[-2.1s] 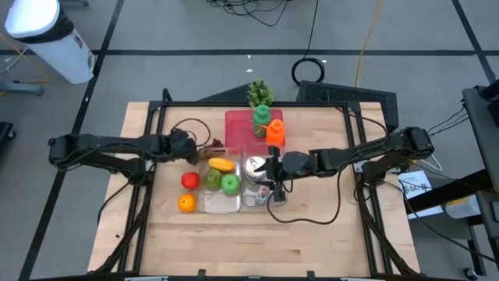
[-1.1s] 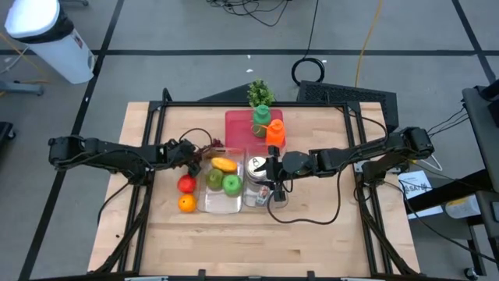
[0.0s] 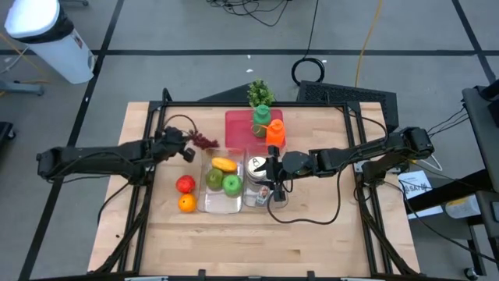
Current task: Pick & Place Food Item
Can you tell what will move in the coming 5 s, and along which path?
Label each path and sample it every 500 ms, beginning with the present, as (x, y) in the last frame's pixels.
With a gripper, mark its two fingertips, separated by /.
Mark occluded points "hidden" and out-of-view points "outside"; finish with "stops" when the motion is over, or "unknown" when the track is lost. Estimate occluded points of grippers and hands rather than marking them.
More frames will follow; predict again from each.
purple grape bunch: (203, 141) (203, 136) (208, 143) (215, 156) (224, 158) (231, 157) (235, 161) stops
robot's left gripper: (188, 137)/(188, 137) (195, 133)/(196, 133) (198, 139)/(198, 139) (205, 149)/(205, 149) (216, 154)/(216, 154) (227, 154)/(227, 154) (229, 154)/(229, 154) (228, 159)/(228, 159) (223, 157)/(223, 158) (224, 157)/(226, 160) (223, 151)/(227, 159)

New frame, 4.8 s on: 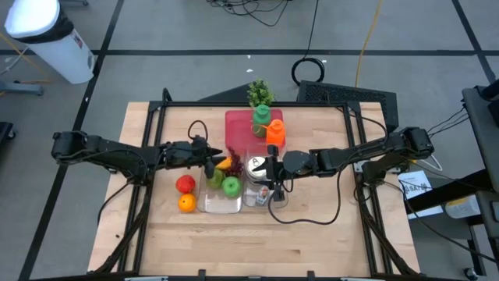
red apple: (186, 184) (186, 184) (186, 184) (188, 185) (190, 186) (190, 183) (188, 172) (186, 163) (194, 161) (214, 163) (227, 167)
robot's left gripper: (223, 151)/(226, 157) (219, 158)/(220, 167) (195, 160)/(198, 169) (182, 176)/(189, 182) (181, 180)/(189, 187) (182, 183)/(189, 191) (180, 168)/(185, 173) (179, 162)/(185, 167) (191, 155)/(195, 163) (213, 161)/(213, 169) (226, 165)/(227, 172)
robot's right gripper: (252, 181)/(251, 171) (253, 181)/(252, 171) (253, 181)/(252, 171) (253, 181)/(252, 171) (253, 181)/(252, 171) (253, 181)/(252, 171) (252, 181)/(252, 171) (252, 181)/(252, 171) (250, 181)/(250, 171) (247, 175)/(247, 166) (251, 161)/(253, 152)

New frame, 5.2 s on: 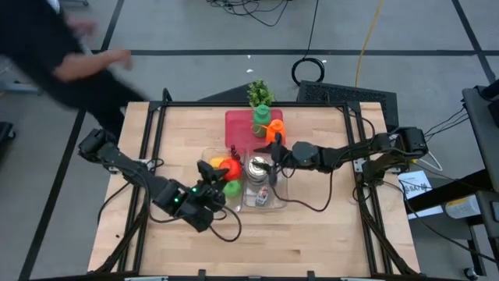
red apple: (230, 169) (233, 170) (238, 173) (237, 173) (241, 172) (245, 170) (245, 178) (247, 182) (245, 181) (234, 184) (223, 186)
robot's left gripper: (229, 169)/(230, 176) (232, 169)/(232, 176) (238, 172)/(238, 179) (237, 174)/(237, 181) (238, 175)/(241, 188) (231, 176)/(235, 190) (241, 169)/(244, 186) (246, 172)/(249, 191) (243, 175)/(245, 195) (242, 172)/(245, 192) (240, 173)/(242, 188)
robot's right gripper: (250, 162)/(252, 151) (250, 179)/(249, 157) (239, 183)/(239, 162) (234, 182)/(235, 164) (236, 173)/(239, 157) (242, 175)/(244, 158) (242, 186)/(243, 168) (243, 187)/(243, 169) (242, 184)/(243, 166) stops

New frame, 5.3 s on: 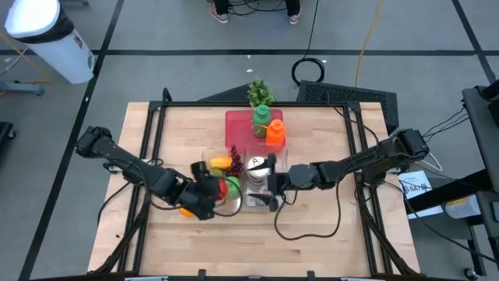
red apple: (217, 188) (211, 200) (209, 195) stops
robot's left gripper: (217, 180)/(219, 196) (209, 190)/(211, 204) (211, 185)/(215, 198) (209, 183)/(213, 195) (208, 180)/(214, 197) (191, 177)/(195, 193) (175, 191)/(183, 206) (175, 198)/(182, 213) (180, 195)/(186, 211) (184, 194)/(190, 210) (182, 192)/(190, 208)

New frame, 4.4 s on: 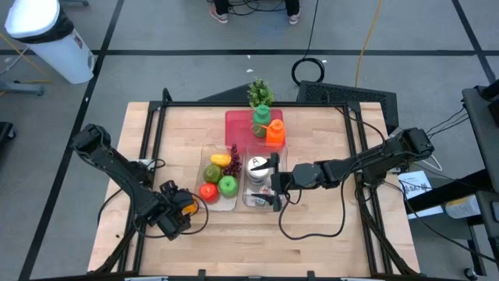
orange fruit: (188, 206) (189, 202) (188, 200) (186, 199) (188, 194) (204, 189) (223, 193) (229, 197) stops
robot's left gripper: (184, 195)/(190, 211) (184, 192)/(191, 209) (183, 191)/(190, 205) (181, 191)/(188, 203) (185, 191)/(188, 204) (205, 182)/(206, 197) (227, 184)/(227, 199) (230, 187)/(230, 201) (232, 186)/(233, 203) stops

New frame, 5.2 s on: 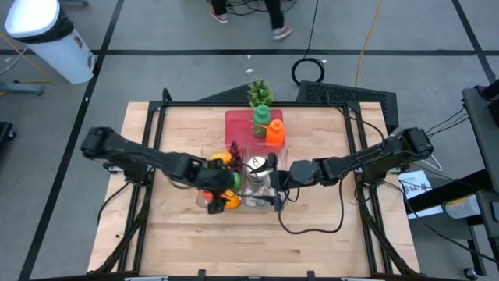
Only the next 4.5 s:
robot's left gripper: (230, 181)/(230, 200) (188, 155)/(182, 178) (183, 153)/(178, 174) (188, 152)/(186, 171) (194, 159)/(192, 177) stops
robot's right gripper: (251, 195)/(249, 172) (295, 181)/(292, 158) (331, 173)/(325, 153) (329, 176)/(324, 155) (323, 178)/(319, 158) (316, 184)/(313, 164) stops

